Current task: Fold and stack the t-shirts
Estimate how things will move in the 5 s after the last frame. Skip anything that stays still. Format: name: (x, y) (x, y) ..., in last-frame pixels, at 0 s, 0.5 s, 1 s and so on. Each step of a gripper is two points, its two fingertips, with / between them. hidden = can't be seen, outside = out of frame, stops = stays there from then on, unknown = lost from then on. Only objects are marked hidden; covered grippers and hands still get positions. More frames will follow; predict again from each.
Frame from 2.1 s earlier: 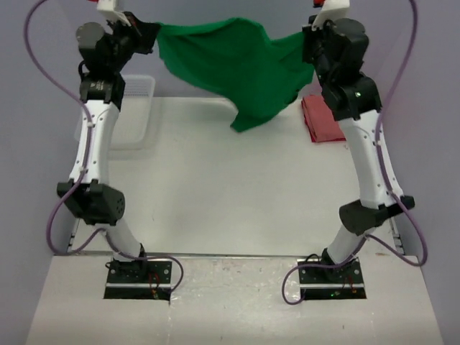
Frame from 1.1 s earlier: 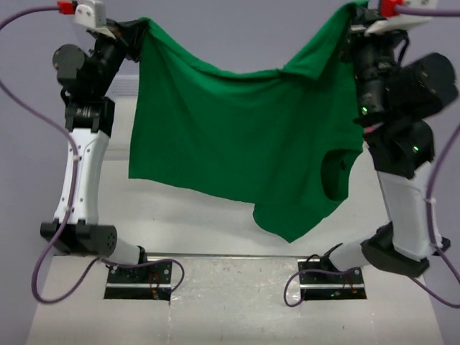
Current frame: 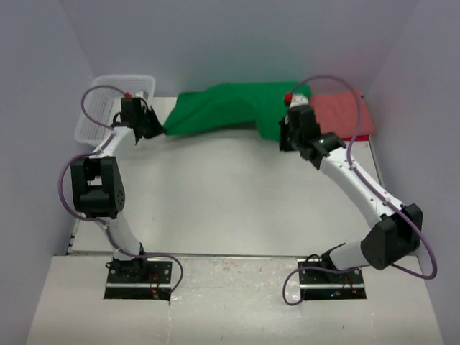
green t-shirt: (237, 107) (248, 180) (248, 190) (246, 190) (244, 190) (243, 189) (245, 187) (246, 185) stops
robot's left gripper: (165, 129)/(165, 129) (168, 198)/(168, 198) (160, 201)/(160, 201) (153, 208)/(153, 208) (148, 213)/(148, 213) (146, 221)/(146, 221) (148, 200)/(148, 200) (162, 181)/(162, 181) (164, 182)/(164, 182) (158, 174)/(177, 168) (155, 168)/(177, 162)
robot's right gripper: (282, 140)/(282, 140) (288, 213)/(288, 213) (293, 231)/(293, 231) (303, 232)/(303, 232) (306, 234)/(306, 234) (307, 230)/(307, 230) (307, 225)/(307, 225) (310, 217)/(310, 217) (314, 217)/(314, 217) (310, 211)/(310, 211) (307, 206)/(307, 206)

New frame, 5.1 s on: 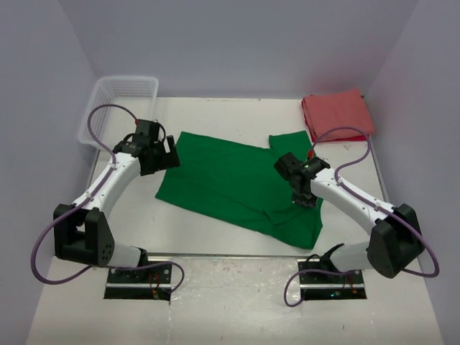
robot's left gripper: (156, 171)/(178, 165) (163, 189)/(184, 184) (160, 181)/(179, 176) (168, 172)/(175, 171) (169, 171)/(176, 170) (172, 173)/(174, 172) (172, 172)/(172, 172) (169, 168)/(169, 168) (168, 169)/(168, 169) (172, 171)/(175, 170) (174, 172)/(174, 172)
robot's right gripper: (307, 206)/(307, 206) (309, 195)/(311, 196) (294, 179)/(308, 183) (285, 194)/(298, 195) (285, 194)/(298, 196) (284, 196)/(297, 198) (283, 198)/(296, 199) (282, 199)/(295, 201) stops

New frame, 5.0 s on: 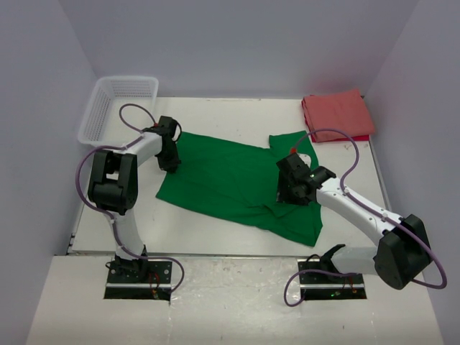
robot's left gripper: (174, 172)/(174, 172) (173, 169)/(173, 169) (173, 169)/(173, 169) (174, 169)/(174, 169) (168, 170)/(168, 170) (167, 168)/(167, 168) stops
robot's right gripper: (280, 200)/(294, 202) (280, 201)/(294, 203) (280, 202)/(294, 203) (281, 203)/(295, 204) (281, 203)/(295, 204) (276, 206)/(290, 207) (265, 210)/(277, 210) (267, 213)/(274, 213) (273, 208)/(273, 208) (263, 190)/(263, 190) (268, 188)/(268, 188)

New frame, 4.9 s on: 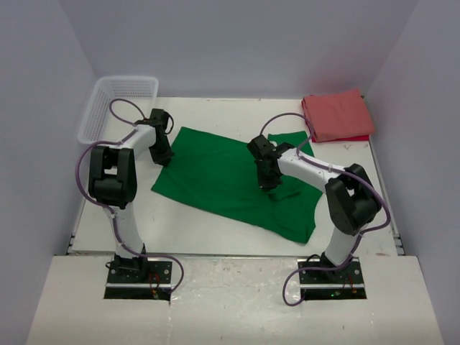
green t-shirt: (242, 179) (242, 178) (241, 177) (241, 175) (241, 175) (241, 175) (240, 175) (237, 175) (235, 177) (228, 178) (227, 178)
robot's left gripper: (166, 165)/(166, 165) (166, 167)/(166, 167) (163, 163)/(163, 163) (162, 158)/(162, 158) (161, 152)/(168, 150) (174, 176)/(174, 176) (175, 182)/(175, 182) (171, 181)/(171, 181) (167, 179)/(167, 179) (160, 180)/(160, 180) (172, 169)/(172, 169)
robot's right gripper: (267, 189)/(267, 189) (269, 186)/(269, 186) (271, 182)/(271, 182) (270, 177)/(271, 177) (271, 173)/(285, 173) (288, 218)/(301, 220) (288, 227)/(300, 230) (291, 232)/(291, 232) (293, 240)/(293, 240) (290, 236)/(302, 240) (279, 202)/(289, 205)

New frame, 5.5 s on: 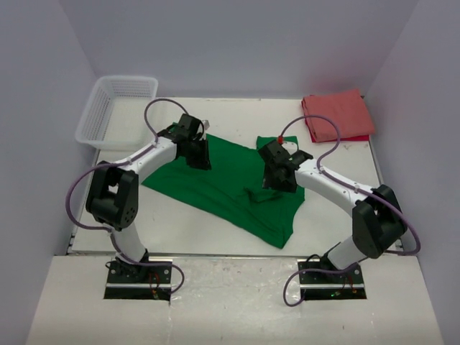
robot's left gripper: (208, 168)/(210, 168) (230, 170)/(232, 170) (233, 173)/(234, 173) (215, 189)/(215, 189) (210, 203)/(210, 203) stops
robot's right gripper: (269, 187)/(285, 189) (269, 195)/(278, 196) (275, 196)/(284, 197) (267, 202)/(267, 202) (262, 205)/(269, 205) (266, 201)/(278, 201) (265, 196)/(276, 196) (267, 191)/(278, 191) (276, 190)/(286, 191) (277, 192)/(284, 193) (278, 192)/(280, 193)

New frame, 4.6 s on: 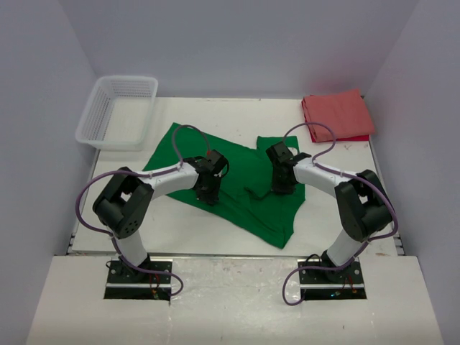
green t-shirt: (227, 178) (227, 178) (228, 178) (229, 178) (229, 178) (229, 178) (229, 178) (229, 178) (228, 178) (226, 181) (222, 188)
robot's left gripper: (213, 204)/(213, 204) (212, 204)/(212, 204) (213, 204)/(213, 204) (213, 204)/(213, 204) (213, 204)/(213, 204) (213, 153)/(226, 154) (188, 148)/(188, 148) (180, 164)/(180, 164) (173, 179)/(173, 179) (173, 186)/(173, 186) (169, 207)/(169, 207)
robot's right gripper: (277, 192)/(282, 193) (280, 192)/(280, 192) (287, 182)/(287, 182) (292, 183)/(292, 183) (290, 186)/(292, 186) (282, 150)/(304, 153) (252, 183)/(252, 183) (244, 203)/(244, 203) (235, 205)/(235, 205) (237, 208)/(237, 208) (240, 211)/(240, 211)

